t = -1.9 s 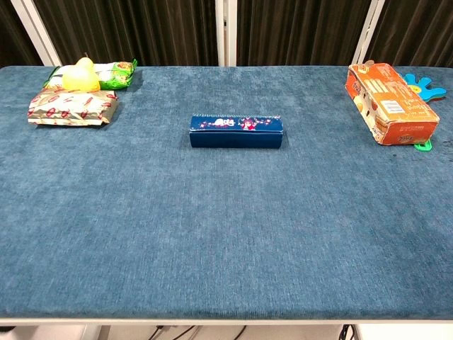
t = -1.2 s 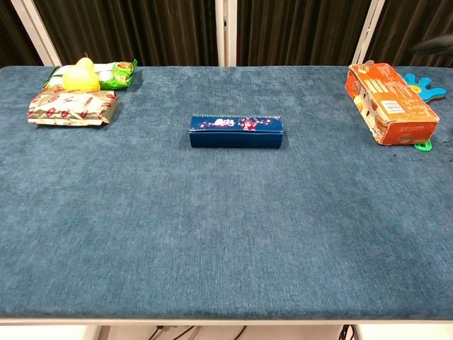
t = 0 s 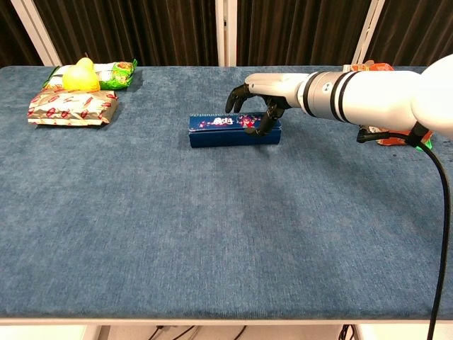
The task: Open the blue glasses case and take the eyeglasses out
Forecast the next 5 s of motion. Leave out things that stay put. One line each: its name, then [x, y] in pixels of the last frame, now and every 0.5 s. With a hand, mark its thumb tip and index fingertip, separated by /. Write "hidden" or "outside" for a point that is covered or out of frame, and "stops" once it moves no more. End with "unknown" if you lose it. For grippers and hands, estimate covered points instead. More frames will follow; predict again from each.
blue glasses case: [234, 130] [236, 131] [245, 135] [251, 140] [251, 142] [257, 162] [253, 200] [253, 200] [274, 217] [278, 220] [278, 220]
wire-rimmed eyeglasses: hidden hidden hidden hidden hidden [247, 178] [226, 192] [226, 192] [258, 194] [267, 192] [267, 192]
right robot hand: [246, 130]/[227, 112] [247, 129]/[228, 114] [250, 117]/[230, 107] [253, 109]/[236, 97] [279, 127]/[262, 120] [285, 169]/[262, 165] [235, 176]/[211, 175] [206, 154]/[193, 160] [284, 154]/[270, 157] [283, 182]/[259, 162] [265, 179]/[243, 172]

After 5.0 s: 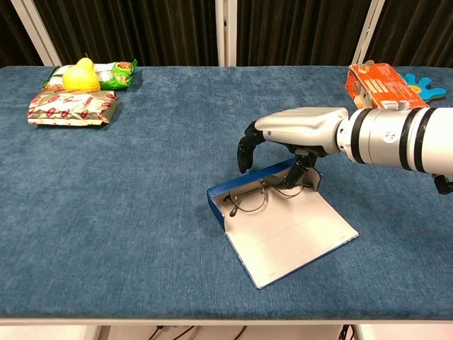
blue glasses case: [278, 220] [280, 217] [267, 172] [256, 149] [252, 143] [251, 150] stops
wire-rimmed eyeglasses: [267, 192] [268, 190] [258, 149] [252, 130] [263, 150] [271, 165] [272, 167] [272, 167] [265, 166] [243, 176] [202, 221]
right robot hand: [265, 179]/[243, 172] [263, 177]/[248, 173] [254, 137]/[242, 132] [248, 115]/[236, 109] [246, 110]/[235, 103] [241, 125]/[226, 100] [268, 144]/[247, 119] [280, 164]/[266, 152] [269, 164]/[264, 161] [246, 171]/[241, 168] [221, 199]/[206, 188]

